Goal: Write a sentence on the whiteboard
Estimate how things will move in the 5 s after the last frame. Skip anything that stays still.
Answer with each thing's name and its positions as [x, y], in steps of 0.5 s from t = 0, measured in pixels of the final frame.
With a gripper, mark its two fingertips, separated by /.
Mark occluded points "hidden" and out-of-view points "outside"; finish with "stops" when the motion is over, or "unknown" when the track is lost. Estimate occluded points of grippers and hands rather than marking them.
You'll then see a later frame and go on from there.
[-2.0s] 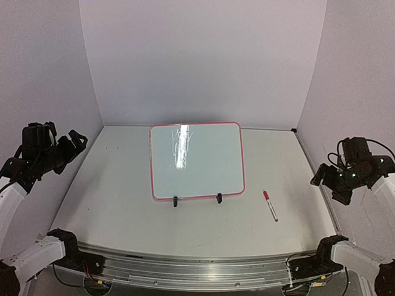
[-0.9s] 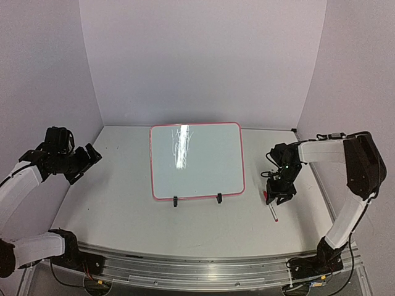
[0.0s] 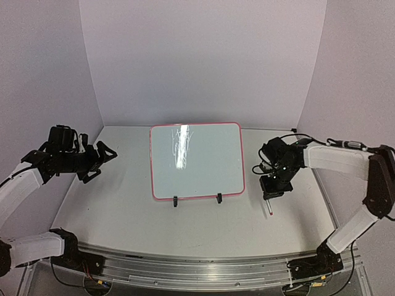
white marker pen: [267, 200] [233, 191] [220, 194] [218, 193] [215, 192] [215, 192] [211, 206] [207, 221] [205, 232] [217, 221] [234, 205]
red marker cap: hidden [229, 172] [214, 174] [212, 174] [210, 173] [210, 173] [198, 160] [186, 146] [176, 132] hidden hidden
robot's left gripper: [100, 171]/[116, 155] [189, 170]/[205, 164] [206, 170]/[217, 165] [210, 170]/[217, 167] [213, 176]/[217, 174] [216, 174]/[216, 174] [214, 170]/[215, 169] [207, 168]/[208, 168] [179, 132]/[180, 131] [142, 142]/[143, 142] [121, 195]/[123, 195]
robot's right gripper: [265, 197]/[265, 197] [230, 190]/[230, 190] [217, 192]/[217, 192] [214, 190]/[214, 190] [212, 188]/[213, 188] [212, 188]/[212, 188] [209, 188]/[215, 188] [203, 190]/[203, 190] [200, 242]/[200, 242] [223, 209]/[223, 209] [233, 208]/[233, 207]

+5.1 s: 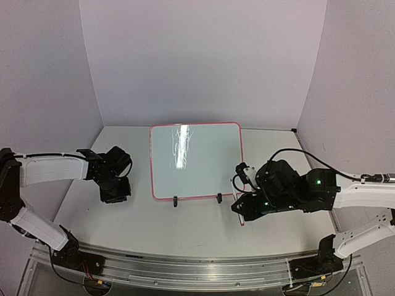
white marker pen: [237, 202] [237, 203] [239, 205] [235, 204] [224, 203] [207, 206] [202, 204] [201, 200] [200, 197] [202, 171] [197, 153]
robot's left gripper: [123, 199]/[124, 199] [125, 206]/[127, 206] [124, 208]/[128, 208] [112, 181]/[136, 174] [174, 172]/[187, 168] [190, 187]/[197, 182] [193, 191]/[197, 187] [195, 191]/[197, 190] [195, 187]/[195, 187] [189, 157]/[189, 156] [185, 143]/[185, 143]
robot's right gripper: [233, 208]/[234, 207] [233, 209]/[234, 208] [236, 211]/[236, 211] [236, 211]/[236, 211] [220, 205]/[220, 205] [203, 212]/[204, 212] [197, 210]/[198, 210] [196, 208]/[196, 208] [196, 205]/[197, 204] [197, 186]/[211, 181] [190, 161]/[200, 164]

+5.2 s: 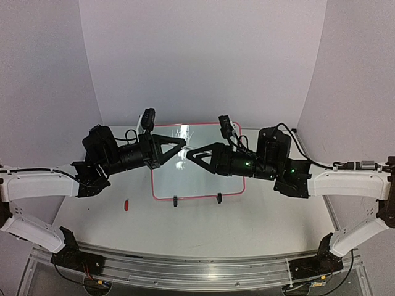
white marker pen: [194, 149] [194, 150] [194, 151] [194, 150] [195, 150] [223, 160] [221, 160] [208, 157] [197, 153] [190, 147] [189, 148]
robot's left gripper: [184, 142]/[184, 142] [185, 146]/[185, 145] [186, 145]/[186, 145] [186, 143]/[186, 143] [186, 147]/[186, 142] [153, 135]/[169, 123] [127, 112]/[141, 106] [141, 120]/[146, 119] [144, 137]/[147, 134] [149, 137]/[152, 134] [153, 136]/[155, 135]
robot's right gripper: [188, 155]/[196, 158] [188, 149]/[193, 152] [187, 151]/[190, 153] [189, 149]/[190, 150] [190, 148]/[190, 149] [221, 158]/[222, 158] [222, 163]/[222, 162] [202, 155]/[203, 155] [187, 150]/[188, 150] [183, 146]/[183, 146] [182, 146]/[182, 146]

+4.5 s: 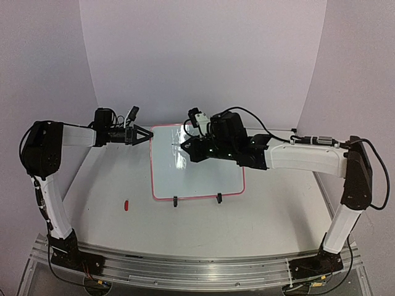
white marker pen: [190, 147] [189, 148] [188, 150] [186, 151] [180, 145] [175, 139] [173, 142] stops
robot's left gripper: [149, 137]/[152, 134] [153, 136]/[155, 135] [156, 138]/[157, 137] [157, 139]/[158, 139] stops
robot's right gripper: [183, 146]/[183, 146] [182, 146]/[182, 146] [182, 147]/[182, 147] [180, 150]/[181, 150] [171, 139]/[172, 139] [171, 137]/[171, 137] [169, 140]/[170, 139] stops

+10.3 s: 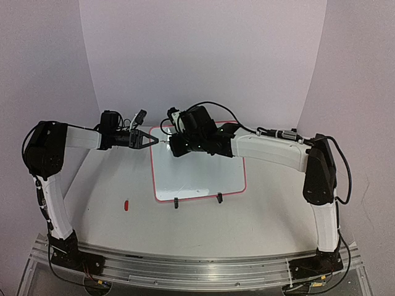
white marker pen: [175, 144] [175, 146] [175, 149] [175, 152] [175, 153] [178, 151] [182, 147] [183, 148] [181, 146] stops
robot's right gripper: [172, 142]/[173, 142] [173, 144]/[174, 144] [173, 149]/[174, 149] [173, 152]/[174, 152] [173, 152]/[174, 152] [172, 153]/[173, 153] [177, 144]/[178, 144] [180, 146]/[181, 146] [178, 146]/[178, 145] stops

